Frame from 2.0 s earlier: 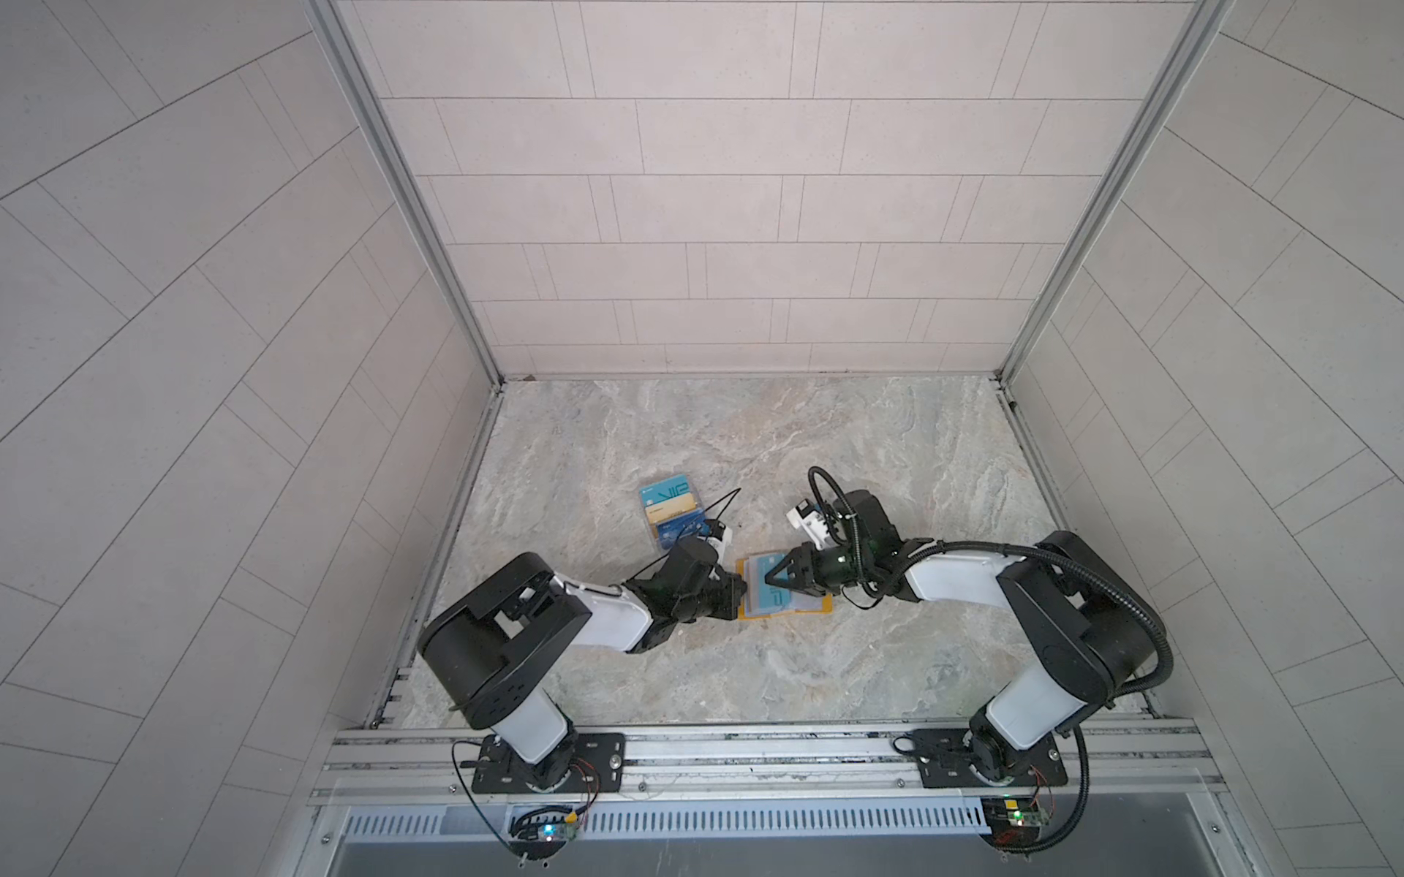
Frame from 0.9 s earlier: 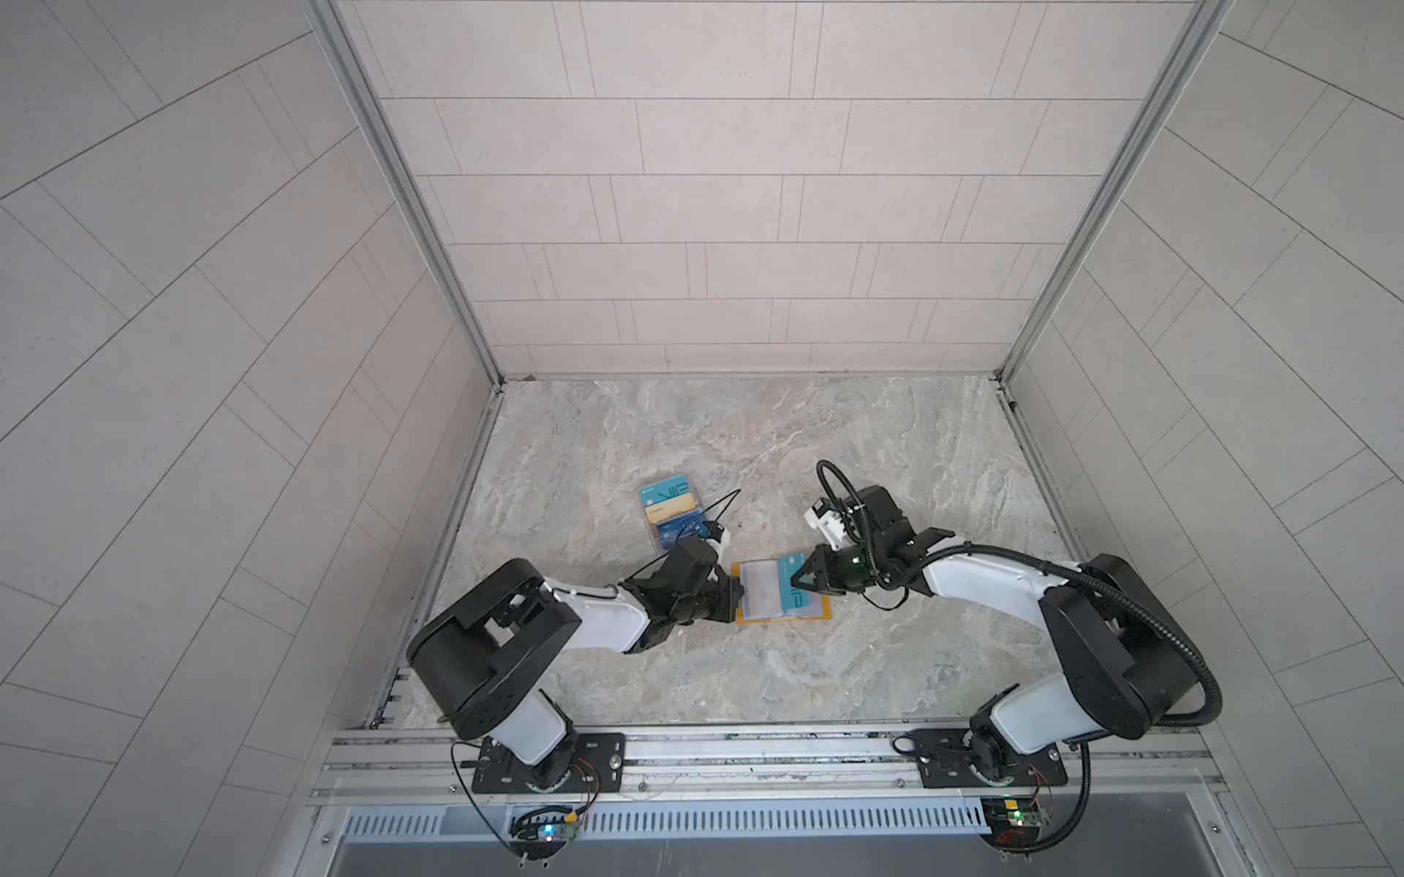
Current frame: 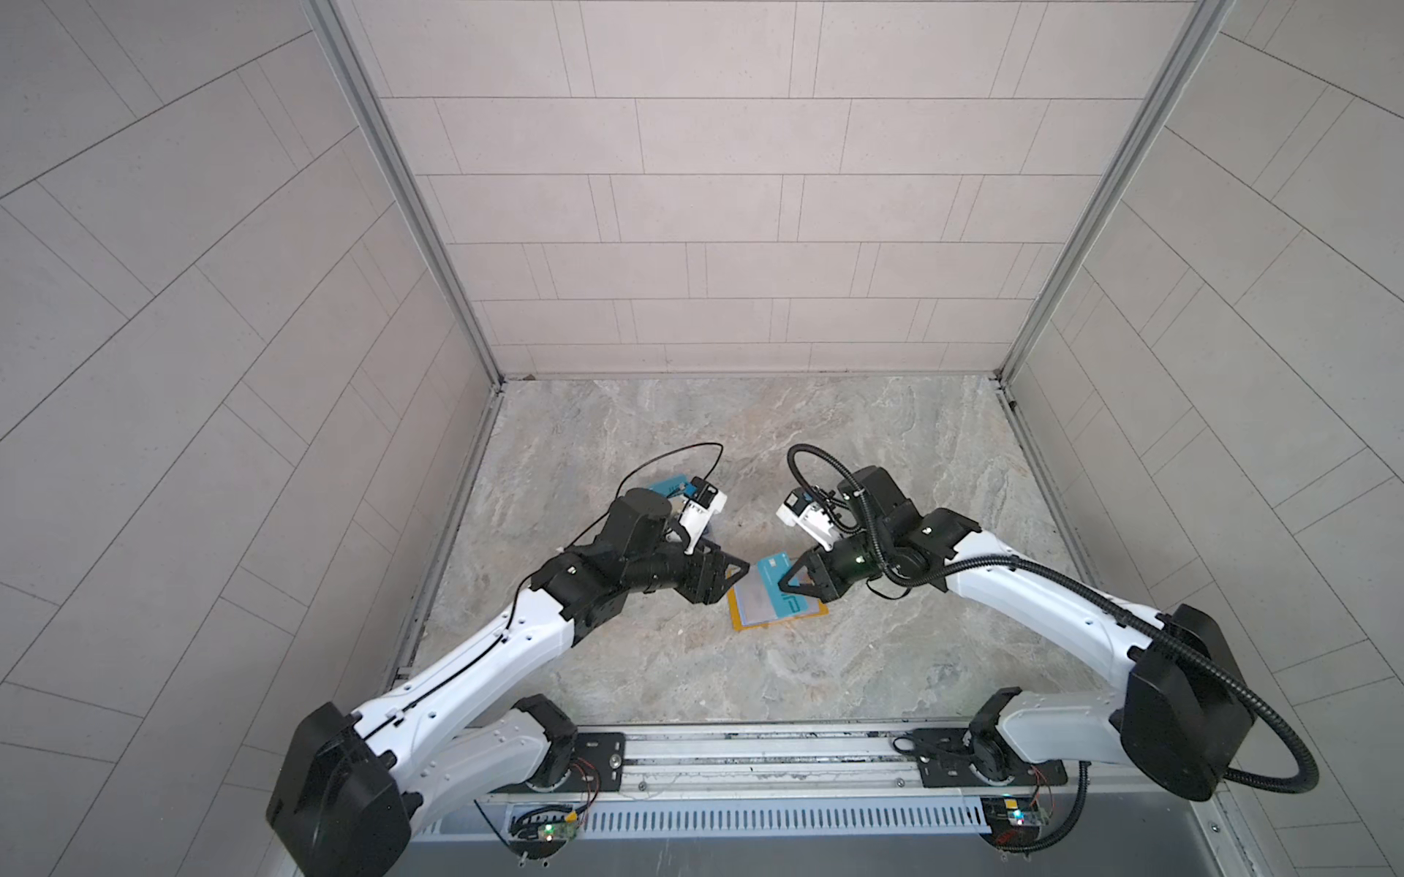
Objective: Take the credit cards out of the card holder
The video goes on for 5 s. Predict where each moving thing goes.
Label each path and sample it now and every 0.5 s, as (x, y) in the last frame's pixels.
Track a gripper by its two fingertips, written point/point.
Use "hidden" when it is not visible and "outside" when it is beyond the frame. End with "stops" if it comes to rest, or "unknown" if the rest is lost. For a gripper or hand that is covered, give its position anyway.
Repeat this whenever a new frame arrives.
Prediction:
teal credit card: (781, 583) (766, 607) (764, 613) (763, 618) (763, 605) (746, 542) (746, 510) (747, 494) stops
left gripper: (731, 583)/(750, 566) (741, 603)/(755, 590) (748, 600)/(756, 591) (755, 596)/(757, 592) (755, 590)/(757, 585) (731, 533)/(731, 528) (724, 508)/(723, 503) (723, 492)/(721, 488) (725, 490)/(722, 485) (726, 491)/(723, 486) (726, 510)/(725, 500)
right gripper: (779, 588)/(779, 583) (763, 612)/(763, 607) (762, 616)/(762, 612) (761, 620)/(761, 616) (768, 599)/(772, 583) (788, 563)/(803, 548) (777, 529)/(786, 517) (768, 505)/(773, 495) stops

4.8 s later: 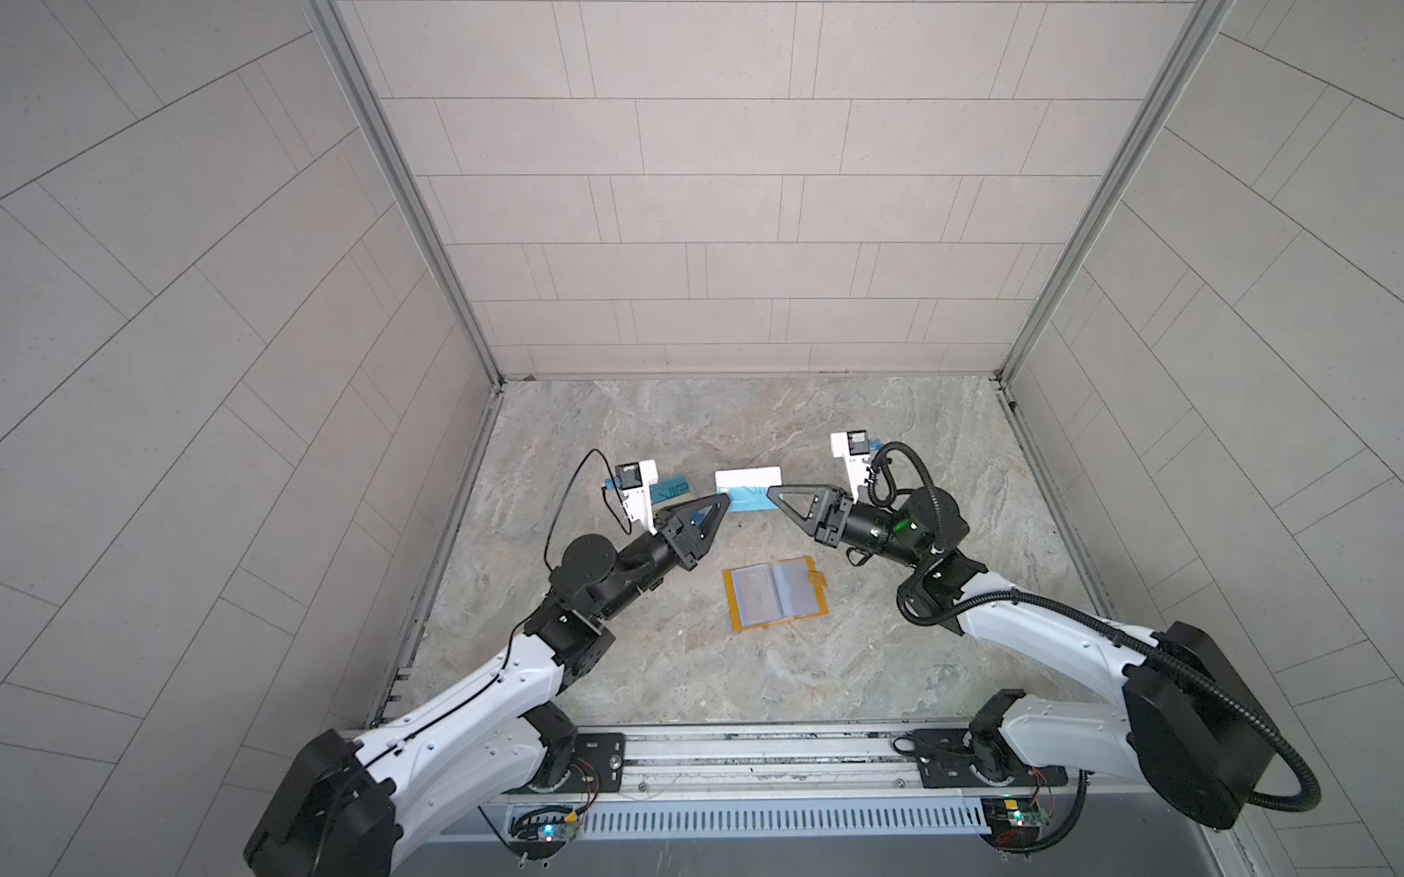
teal credit card: (748, 489) (752, 513) (754, 566) (753, 581) (752, 596) (749, 593) (740, 582) (710, 542) (680, 502) (673, 494) (669, 489)
left gripper: (728, 500)/(724, 493) (722, 524)/(726, 511) (728, 565)/(740, 552) (737, 582)/(745, 573) (746, 599)/(750, 594) (745, 597)/(748, 593) (737, 589)/(739, 584) (704, 551)/(708, 547) (671, 513)/(676, 509) (662, 503)/(666, 500) (657, 498)/(661, 496)
right gripper: (768, 493)/(770, 489) (770, 515)/(772, 511) (770, 561)/(770, 557) (768, 573)/(768, 569) (766, 585)/(766, 581) (766, 581)/(769, 568) (771, 576)/(776, 556) (798, 571)/(793, 551) (825, 566)/(810, 546) (834, 571)/(818, 547) (841, 574)/(823, 548)

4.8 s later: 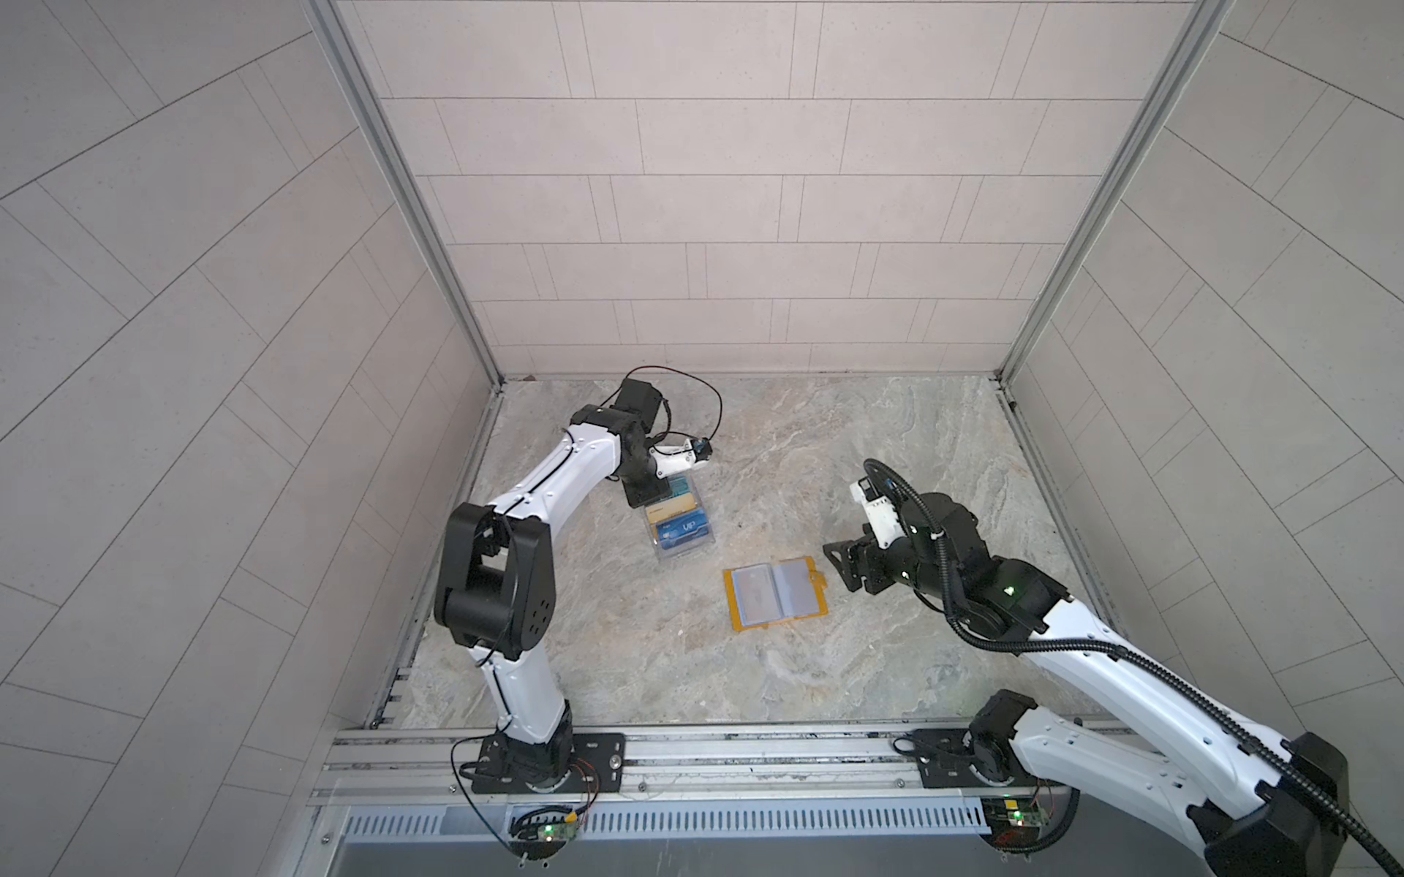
left gripper: (656, 498)/(660, 496) (658, 498)/(662, 496) (660, 498)/(664, 496) (658, 498)/(666, 495) (654, 500)/(669, 493) (645, 498)/(669, 487) (643, 487)/(669, 471) (638, 478)/(665, 449) (658, 539)/(669, 511) (663, 559)/(669, 531) (659, 567)/(668, 535)
right gripper: (840, 574)/(823, 548) (841, 574)/(824, 548) (842, 574)/(826, 548) (843, 575)/(828, 549) (845, 577)/(829, 550) (845, 577)/(829, 550) (845, 577)/(829, 550) (838, 583)/(820, 557) (825, 607)/(805, 581) (788, 629)/(768, 603) (771, 635)/(748, 610)

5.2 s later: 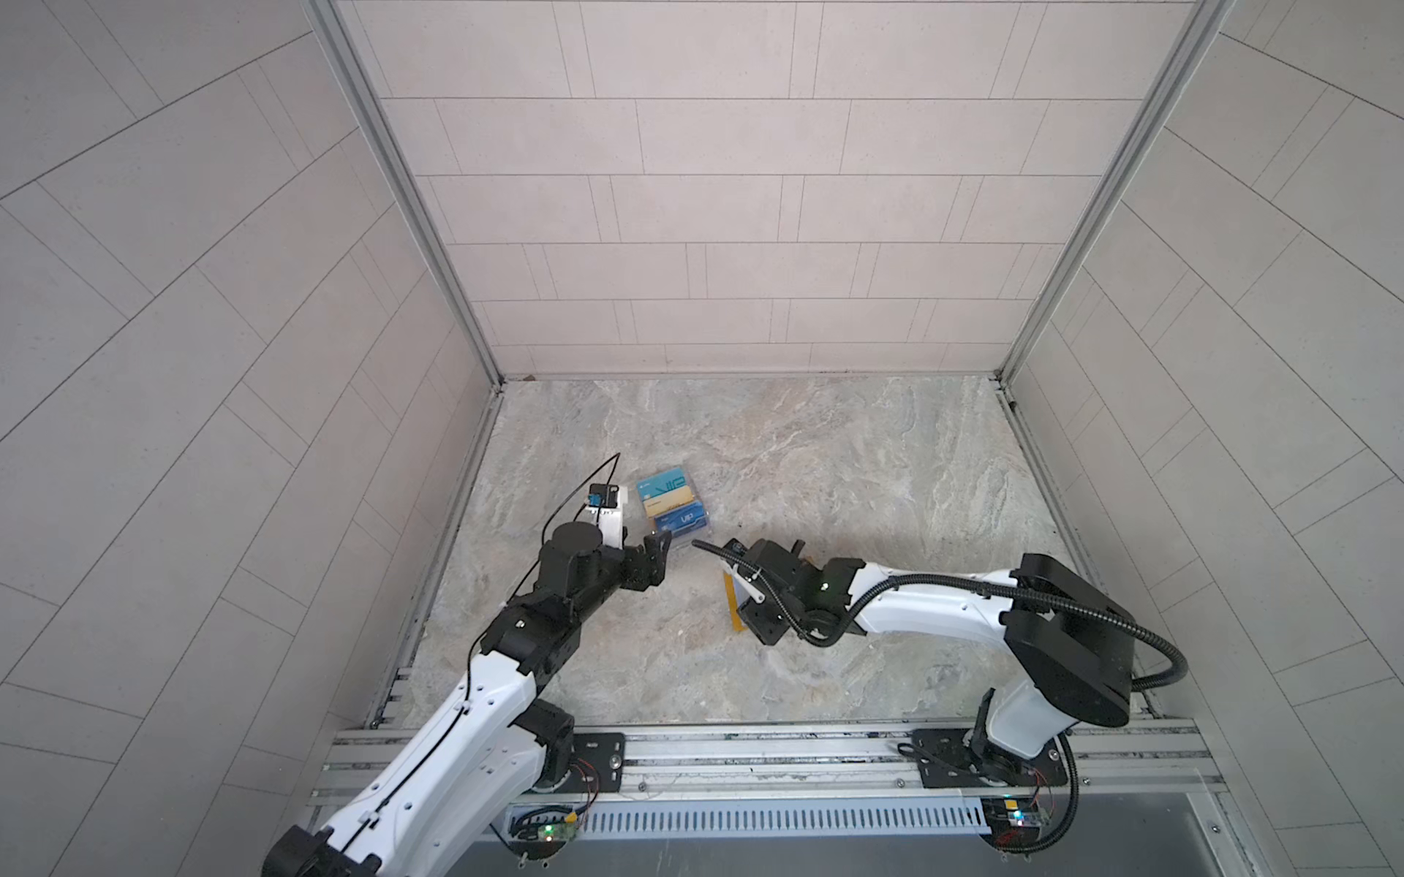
left gripper: (658, 570)/(667, 537) (658, 573)/(667, 540) (659, 574)/(668, 542) (661, 575)/(671, 542) (665, 577)/(677, 544) (677, 575)/(691, 544) (702, 583)/(720, 557) (725, 590)/(740, 569) (734, 594)/(746, 575) stops
right gripper: (766, 636)/(741, 612) (766, 637)/(743, 612) (766, 637)/(744, 612) (769, 635)/(747, 611) (780, 632)/(759, 607) (793, 631)/(775, 604) (810, 625)/(792, 596) (820, 620)/(802, 589) (812, 612)/(795, 582) (795, 604)/(783, 579) (784, 601)/(778, 584)

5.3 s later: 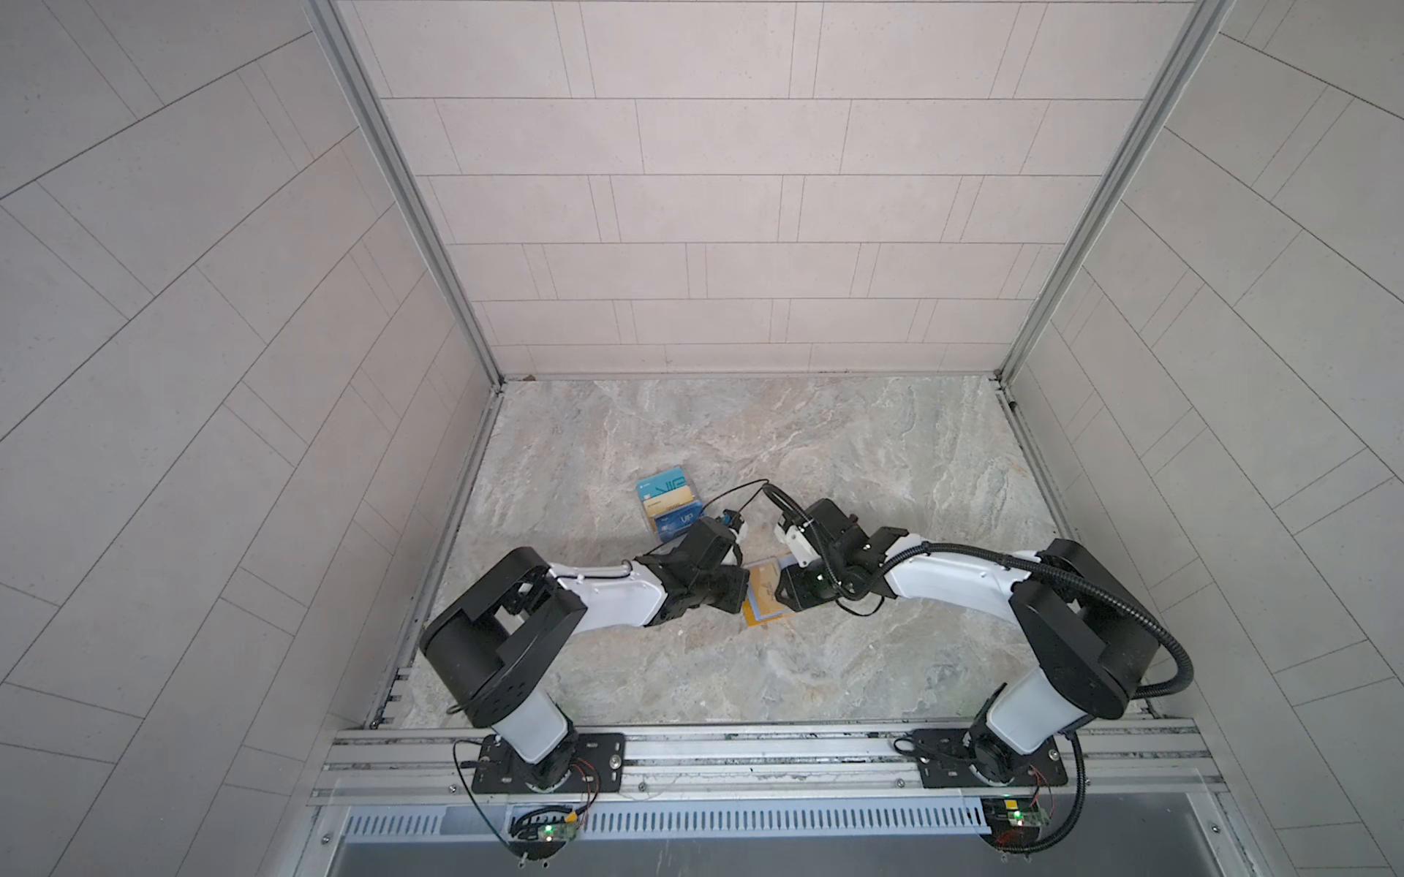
right gripper: (781, 601)/(777, 588) (780, 592)/(778, 583) (778, 587)/(778, 581) (776, 585)/(776, 581) (774, 585)/(774, 581) (773, 582)/(773, 577) (767, 581)/(767, 577) (762, 580)/(762, 576) (761, 578)/(761, 574) (768, 576)/(768, 572) (778, 575)/(778, 570)

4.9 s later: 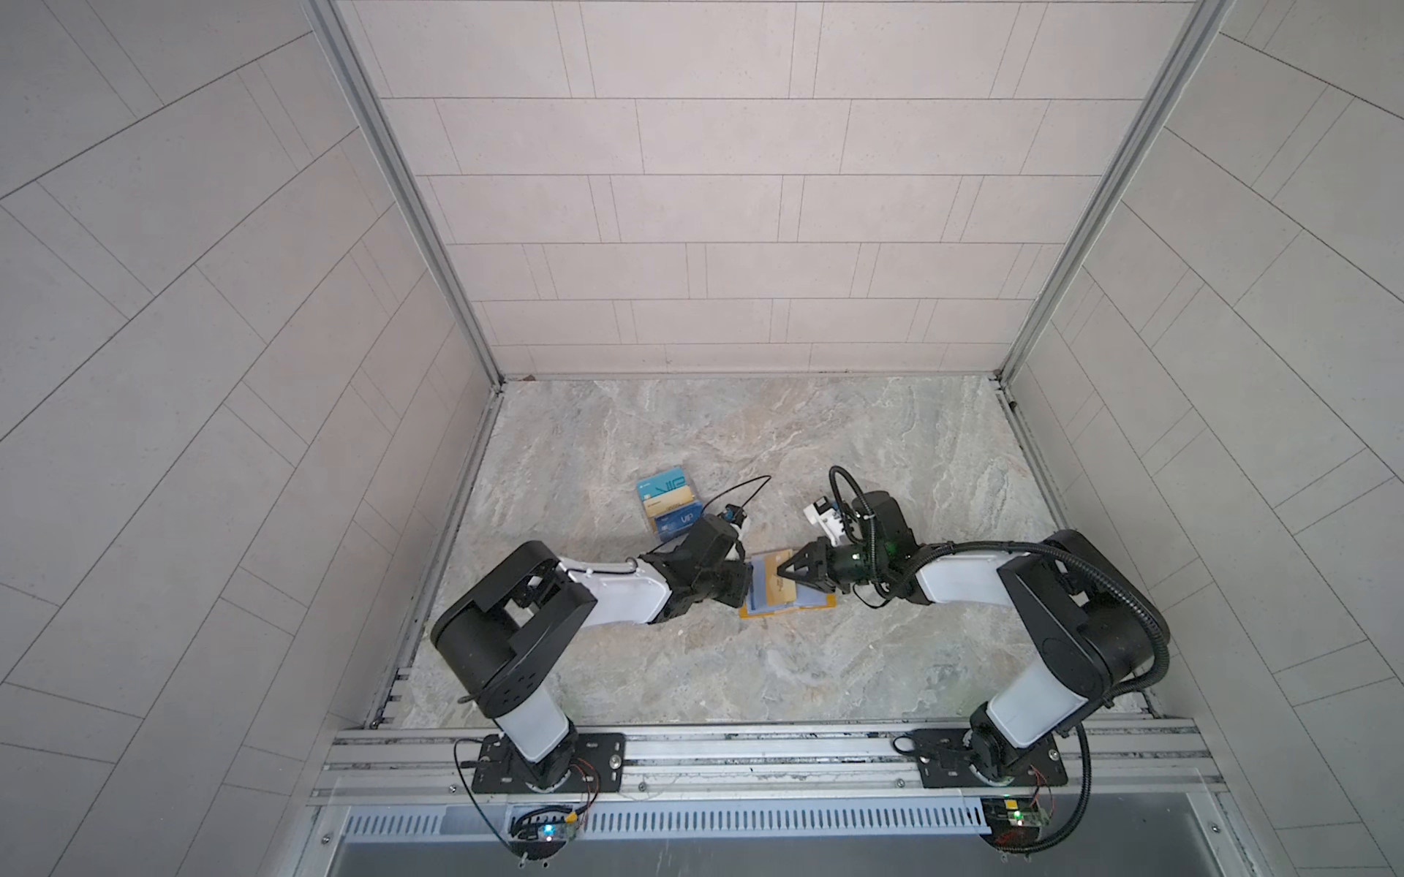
gold credit card: (779, 579) (785, 579) (795, 579) (802, 574) (804, 574) (785, 595) (769, 613) (763, 622) (760, 620) (751, 575) (746, 537)
left gripper: (744, 592)/(750, 570) (744, 592)/(750, 570) (742, 594)/(750, 574) (741, 592)/(755, 571) (743, 592)/(758, 568) (752, 602)/(751, 570) (759, 611)/(745, 576) (756, 618)/(745, 595) (752, 609)/(751, 603) (740, 573)/(742, 566) (733, 535)/(733, 531)
right gripper: (777, 574)/(777, 570) (783, 577)/(783, 572) (796, 578)/(796, 574) (804, 573)/(804, 569) (806, 572)/(806, 567) (786, 592)/(786, 587) (769, 609)/(769, 605) (763, 618)/(763, 613) (762, 623)/(767, 612) (765, 606)/(780, 577) (759, 557)/(777, 542)

